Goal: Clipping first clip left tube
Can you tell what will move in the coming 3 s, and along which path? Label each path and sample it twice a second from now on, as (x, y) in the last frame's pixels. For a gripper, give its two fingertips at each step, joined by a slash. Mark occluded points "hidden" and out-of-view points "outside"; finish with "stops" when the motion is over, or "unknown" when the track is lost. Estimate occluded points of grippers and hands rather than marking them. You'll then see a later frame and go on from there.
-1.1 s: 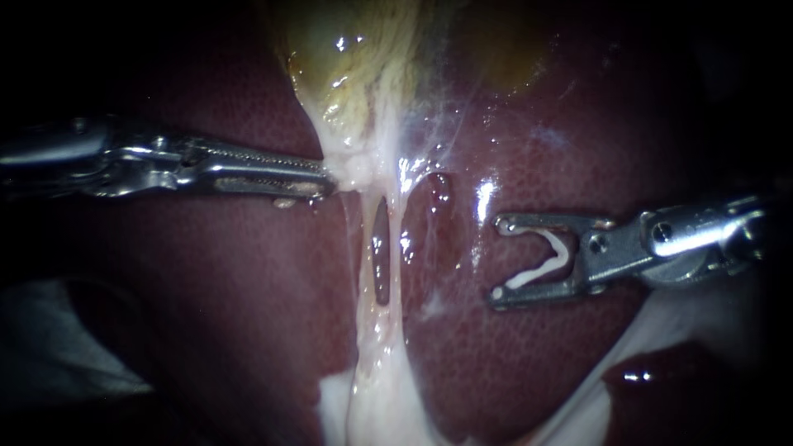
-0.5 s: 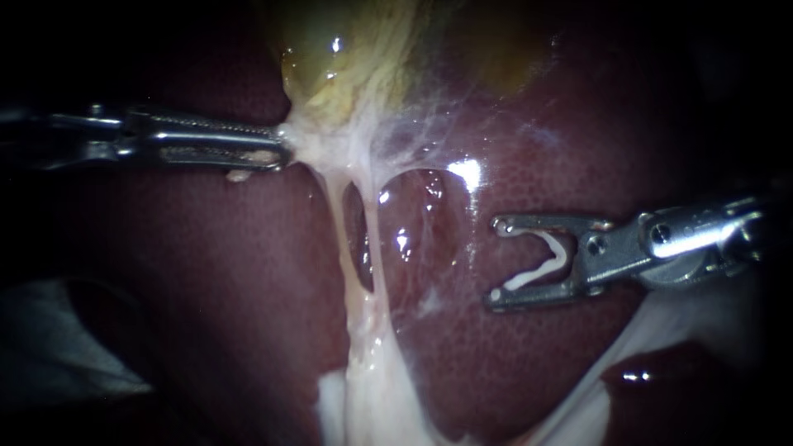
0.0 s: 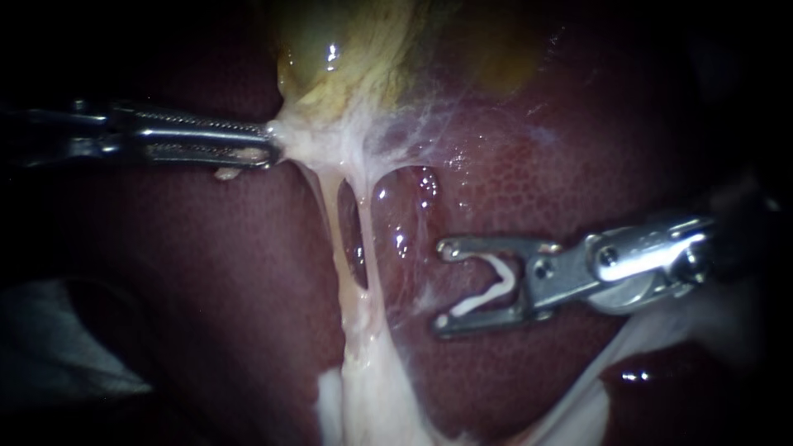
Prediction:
white surgical clip: (481, 284) (422, 301) (393, 302) (384, 303) (366, 315) (348, 326) (337, 333)
right gripper: (441, 248)/(436, 327) (385, 267)/(377, 341) (359, 269)/(349, 339) (351, 275)/(342, 338) (329, 298)/(324, 343) (308, 320)/(306, 349) (295, 333)/(295, 352)

